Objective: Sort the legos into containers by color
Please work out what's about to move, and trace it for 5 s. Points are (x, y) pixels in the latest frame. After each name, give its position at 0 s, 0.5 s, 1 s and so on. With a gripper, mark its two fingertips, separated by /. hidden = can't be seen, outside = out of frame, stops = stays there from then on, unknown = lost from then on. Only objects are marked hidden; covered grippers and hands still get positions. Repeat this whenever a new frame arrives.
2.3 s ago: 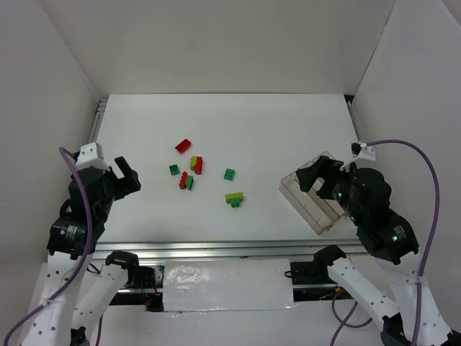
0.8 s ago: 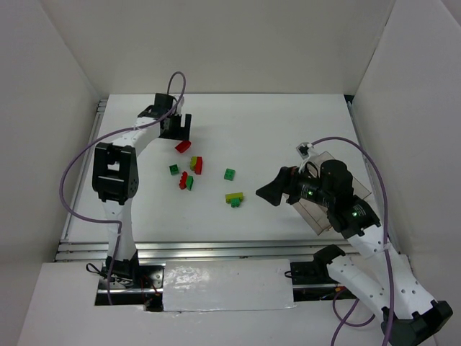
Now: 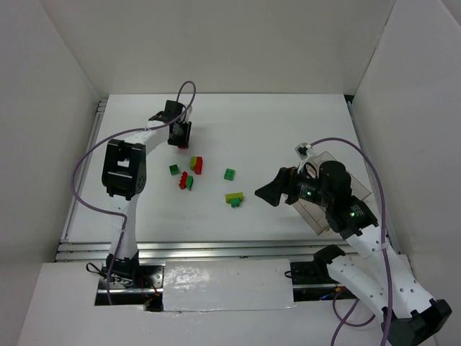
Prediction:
red sloped lego brick: (183, 145) (252, 144) (301, 174) (304, 194) (302, 197) (303, 199) (303, 199) (303, 199) (303, 199) (303, 199) hidden
long red lego brick: (198, 165) hidden (198, 165) (198, 165) (198, 165) (198, 165) (198, 165) (206, 166) (232, 175) (253, 191) (252, 194)
small lime lego brick: (193, 163) hidden (193, 163) (193, 163) hidden hidden (193, 163) (193, 163) hidden (249, 183) (250, 185)
robot's left gripper: (179, 145)/(187, 146) (235, 123)/(243, 126) (301, 192)/(309, 197) (304, 180)/(314, 186) (289, 179)/(309, 191) (190, 134)/(214, 131) (186, 159)/(207, 159) (194, 159)/(205, 159) (237, 165)/(245, 177) (251, 181)/(258, 194) (253, 182)/(260, 195)
robot's right gripper: (255, 190)/(271, 185) (303, 173)/(321, 180) (330, 184)/(347, 191) (316, 189)/(334, 194) (314, 190)/(333, 194) (291, 190)/(310, 193) (280, 191)/(299, 192) (278, 190)/(297, 192) (273, 173)/(289, 180) (256, 178)/(270, 183) (250, 185)/(255, 187)

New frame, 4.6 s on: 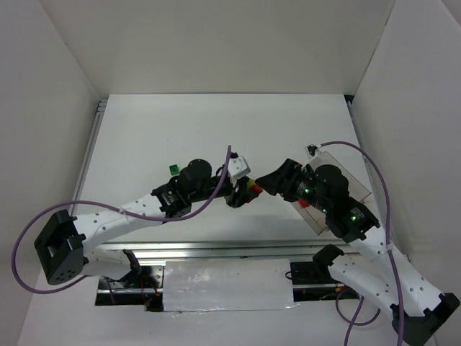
long red lego brick: (254, 191) (251, 195) (254, 209) (254, 222) (254, 225) (254, 223) (252, 221) (259, 204) (279, 181) (302, 183) (297, 188)
small lime lego brick: (250, 184) (250, 185) (251, 201) (251, 215) (250, 218) (251, 215) (250, 213) (239, 198) (225, 178) (226, 178) (256, 167)
robot's left gripper: (251, 181)/(258, 194) (253, 182)/(259, 195) (243, 178)/(256, 201) (240, 206)/(240, 234) (251, 216)/(250, 230) (252, 213)/(252, 224) (251, 214)/(251, 225) (238, 198)/(240, 210) (220, 181)/(227, 188) (222, 182)/(230, 188) (241, 174)/(249, 180)
robot's right gripper: (256, 179)/(269, 183) (249, 186)/(255, 187) (253, 190)/(258, 187) (251, 222)/(251, 212) (250, 224)/(249, 213) (252, 225)/(251, 207) (252, 220)/(252, 209) (247, 217)/(248, 207) (289, 169)/(298, 172) (305, 173)/(312, 178) (300, 167)/(320, 181)

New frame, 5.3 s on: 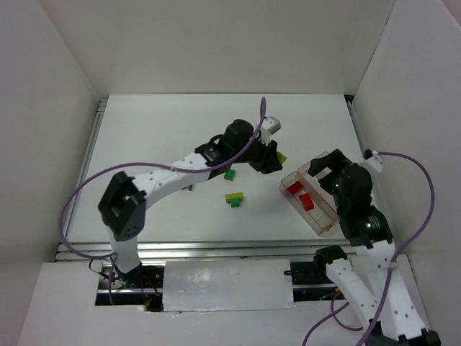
small lime lego brick: (279, 158) (315, 171) hidden hidden hidden hidden hidden (326, 195) (326, 195) (326, 195) hidden
green square lego brick: (229, 174) hidden hidden (229, 174) (229, 174) hidden hidden hidden (333, 172) hidden (330, 174)
robot's left gripper: (275, 162)/(282, 167) (309, 173)/(316, 180) (303, 165)/(317, 176) (188, 134)/(213, 130) (140, 181)/(167, 179) (145, 187)/(172, 189) (146, 187)/(172, 190) (146, 187)/(173, 190) (149, 188)/(175, 192) (146, 188)/(173, 189) (156, 172)/(180, 165)
robot's right gripper: (313, 159)/(332, 175) (320, 167)/(339, 180) (313, 175)/(333, 186) (264, 183)/(286, 187) (219, 165)/(242, 170) (226, 175)/(238, 177) (238, 169)/(247, 171) (325, 162)/(330, 169) (331, 161)/(339, 175) (263, 145)/(284, 156) (229, 186)/(253, 189)

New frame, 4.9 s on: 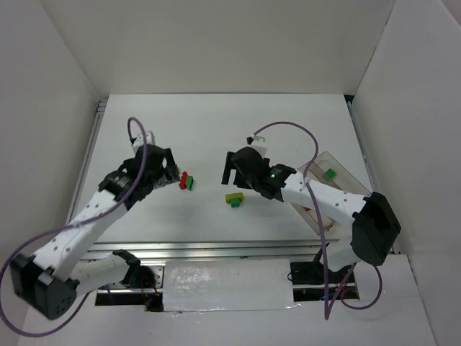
dark green square lego brick: hidden (174, 169) (176, 168) (179, 167) (217, 175) (230, 173) (238, 175) (243, 175) (255, 168) hidden hidden
robot's left gripper: (149, 179)/(175, 172) (160, 164)/(182, 156) (165, 172)/(181, 166) (176, 166)/(184, 163) (214, 172)/(219, 167) (229, 172)/(233, 164) (239, 178)/(243, 170) (240, 177)/(244, 169) (235, 177)/(246, 160) (186, 161)/(209, 152) (169, 169)/(193, 163)
robot's right gripper: (225, 175)/(249, 179) (238, 208)/(259, 209) (239, 210)/(261, 210) (243, 204)/(264, 206) (233, 196)/(252, 194) (227, 185)/(245, 181) (228, 179)/(245, 177) (238, 175)/(242, 174) (259, 167)/(264, 167) (335, 162)/(338, 167) (328, 156)/(339, 172)

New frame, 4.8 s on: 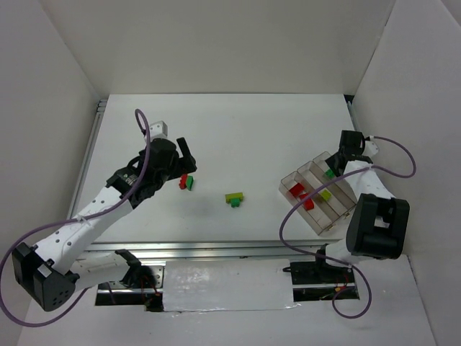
long lime lego brick: (234, 197) (234, 197) (234, 197) hidden (228, 201) (231, 191) (244, 200) hidden hidden hidden (249, 208)
green square lego brick: (236, 203) (236, 203) (236, 203) hidden (231, 205) (236, 192) (249, 196) hidden hidden hidden (258, 205)
robot's left gripper: (169, 167)/(194, 160) (183, 173)/(207, 170) (214, 187)/(237, 189) (227, 191)/(245, 203) (230, 197)/(239, 205) (231, 185)/(242, 189) (240, 191)/(252, 186) (237, 186)/(249, 179) (237, 189)/(249, 183) (233, 190)/(251, 182) (231, 185)/(248, 198)
robot's right gripper: (332, 163)/(336, 169) (320, 150)/(335, 167) (279, 170)/(299, 179) (276, 183)/(296, 188) (275, 184)/(294, 188) (262, 197)/(277, 200) (240, 207)/(251, 204) (239, 200)/(244, 198) (238, 196)/(245, 193) (236, 195)/(241, 193) (254, 198)/(256, 193)

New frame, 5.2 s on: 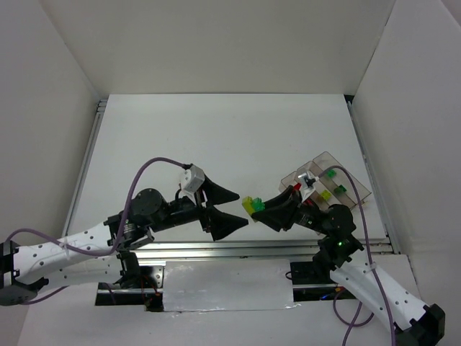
long lime lego brick: (249, 208) (251, 216) (252, 220) (253, 218) (256, 219) (255, 221) (251, 218) (230, 202) (228, 206) (229, 205) (278, 180)
green square lego brick: (258, 205) (259, 213) (260, 217) (262, 216) (264, 217) (262, 215) (268, 206) (297, 151) hidden (339, 180) (341, 180)
robot's left gripper: (239, 196)/(248, 219) (248, 204)/(253, 229) (249, 207)/(254, 225) (253, 211)/(256, 223) (253, 211)/(257, 222) (253, 211)/(256, 223) (244, 207)/(249, 219) (225, 195)/(233, 202) (223, 200)/(232, 207) (223, 199)/(232, 206) (285, 167)/(294, 173)
robot's right gripper: (252, 212)/(252, 206) (253, 224)/(251, 216) (255, 227)/(253, 218) (256, 225)/(253, 216) (257, 228)/(254, 212) (257, 219)/(257, 207) (260, 219)/(260, 209) (302, 146)/(310, 151) (342, 164)/(348, 171) (338, 158)/(350, 177) (354, 151)/(368, 172)

